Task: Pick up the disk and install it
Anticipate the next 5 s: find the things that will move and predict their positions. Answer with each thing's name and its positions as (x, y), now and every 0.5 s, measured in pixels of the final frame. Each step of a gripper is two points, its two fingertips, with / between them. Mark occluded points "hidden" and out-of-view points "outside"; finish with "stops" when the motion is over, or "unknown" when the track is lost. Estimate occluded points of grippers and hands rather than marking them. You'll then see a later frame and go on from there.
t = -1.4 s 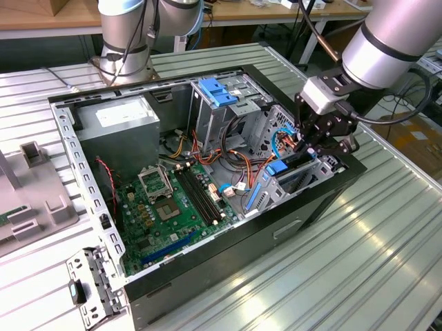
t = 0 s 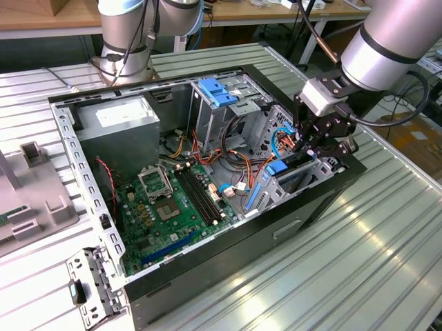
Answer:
gripper: (300, 151)/(303, 155) (298, 149)/(305, 157) (300, 145)/(307, 154) (312, 139)/(312, 140) (313, 139)/(313, 139) (313, 139)/(313, 139) (313, 139)/(313, 139) (313, 139)/(314, 139) (312, 139)/(312, 139) stops

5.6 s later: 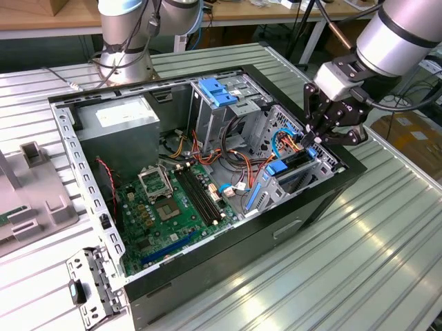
gripper: (308, 143)/(309, 143) (308, 144)/(308, 144) (307, 145)/(307, 145) (306, 146)/(306, 147) (305, 148)/(305, 148) (305, 147)/(306, 148) (309, 141)/(310, 141) (312, 137)/(312, 137) (312, 136)/(313, 136) (311, 134)/(314, 138) (307, 129)/(319, 143)

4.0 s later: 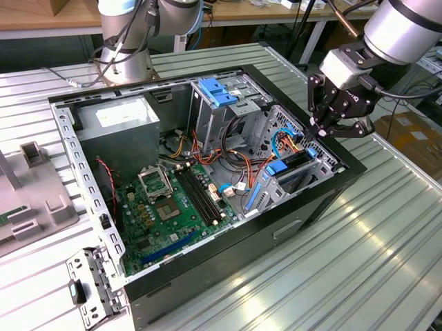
gripper: (312, 136)/(313, 136) (311, 134)/(314, 138) (307, 129)/(319, 143) (306, 127)/(320, 144) (303, 124)/(316, 140) (300, 123)/(313, 139) (297, 125)/(310, 142) (296, 127)/(309, 144) (296, 130)/(309, 147) (296, 130)/(309, 147) (298, 134)/(306, 144)

